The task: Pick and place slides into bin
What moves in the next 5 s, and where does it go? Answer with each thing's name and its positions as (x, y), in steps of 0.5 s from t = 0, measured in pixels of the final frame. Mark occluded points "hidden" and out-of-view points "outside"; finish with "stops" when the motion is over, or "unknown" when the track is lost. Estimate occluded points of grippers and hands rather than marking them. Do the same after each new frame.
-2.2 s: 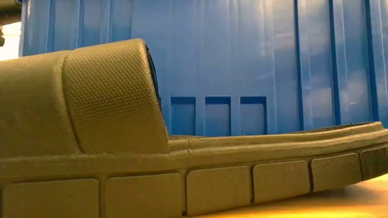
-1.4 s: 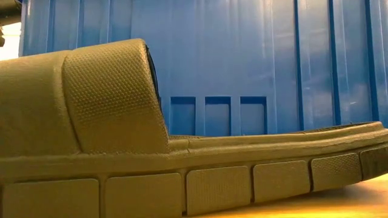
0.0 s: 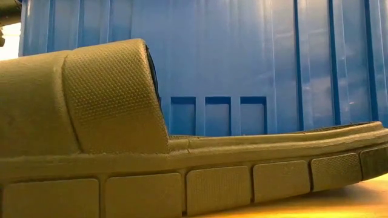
blue plastic bin: (207, 79) (207, 79) (207, 79) (207, 79) (207, 79) (207, 79) (207, 79) (207, 79) (207, 79) (212, 79) (216, 79)

